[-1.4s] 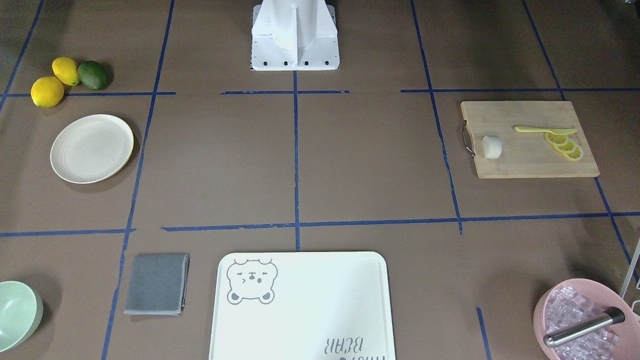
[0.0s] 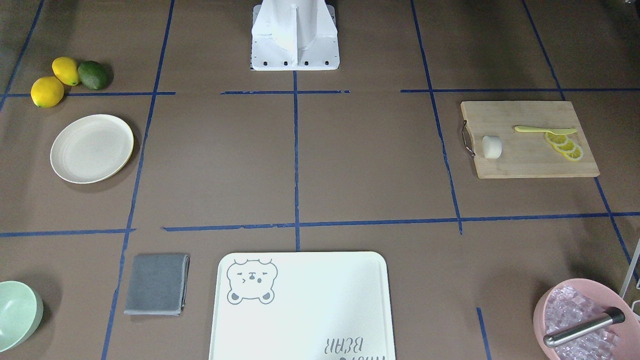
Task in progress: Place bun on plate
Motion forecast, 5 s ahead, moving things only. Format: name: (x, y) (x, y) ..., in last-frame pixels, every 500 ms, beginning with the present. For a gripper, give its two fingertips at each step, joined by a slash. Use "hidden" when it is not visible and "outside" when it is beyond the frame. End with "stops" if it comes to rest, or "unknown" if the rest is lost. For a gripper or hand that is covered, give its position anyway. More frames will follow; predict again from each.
white round plate: (92, 149) (92, 149) (92, 149) (92, 149) (92, 149) (92, 149) (92, 149) (96, 147) (104, 144) (185, 147) (245, 150)
robot's right gripper: outside outside (15, 152)/outside (61, 153)/(27, 152) (67, 153)/(33, 152) (70, 152)/(37, 151) (69, 153)/(41, 152) (61, 154)/(55, 153) (64, 141)/(62, 141) (136, 141)/(135, 141) (229, 145)/(228, 145)

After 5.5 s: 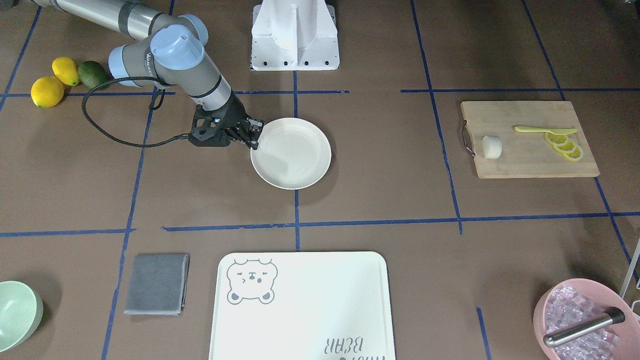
small white bun: (491, 147) (491, 147) (491, 147) (491, 147) (491, 147) (491, 147) (491, 147) (492, 147) (493, 148) (493, 147) (462, 147)
robot's left gripper: outside outside outside outside/(632, 109) (583, 116)/(547, 115) (531, 136)/(498, 136) (512, 145)/(481, 144) (506, 147)/(478, 147) (500, 148)/(482, 147) (497, 148)/(485, 148) (493, 145)/(483, 145)
robot's right gripper: (256, 147)/(255, 147) (261, 146)/(259, 146) (268, 147)/(243, 147) (237, 145)/(200, 143) (170, 150)/(127, 152) (89, 155)/(41, 161) (59, 154)/(9, 161) stops

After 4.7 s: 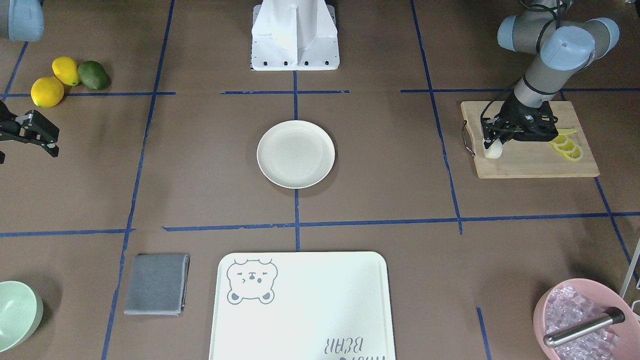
small white bun: (493, 147) (438, 146) (383, 145) (338, 145) (302, 145) (296, 146) stops
robot's left gripper: (496, 147)/(486, 147) (482, 148)/(473, 148) (408, 149)/(398, 150) (318, 141)/(308, 143) (300, 144)/(290, 145) (301, 146)/(290, 148) (307, 147)/(286, 150) (324, 143)/(289, 148) (395, 136)/(356, 139) (512, 137)/(468, 136) outside/(606, 120)
robot's right gripper: (56, 154)/(6, 160) (56, 151)/(8, 157) (50, 149)/(1, 155) (45, 150)/outside (37, 149)/outside outside outside outside outside outside outside

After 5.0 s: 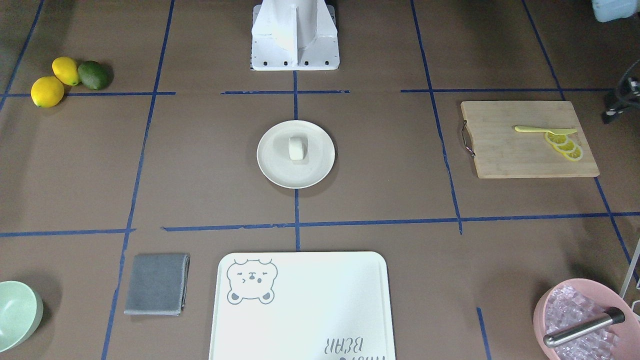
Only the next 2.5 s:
robot's left gripper: outside/(604, 121) outside outside outside outside outside

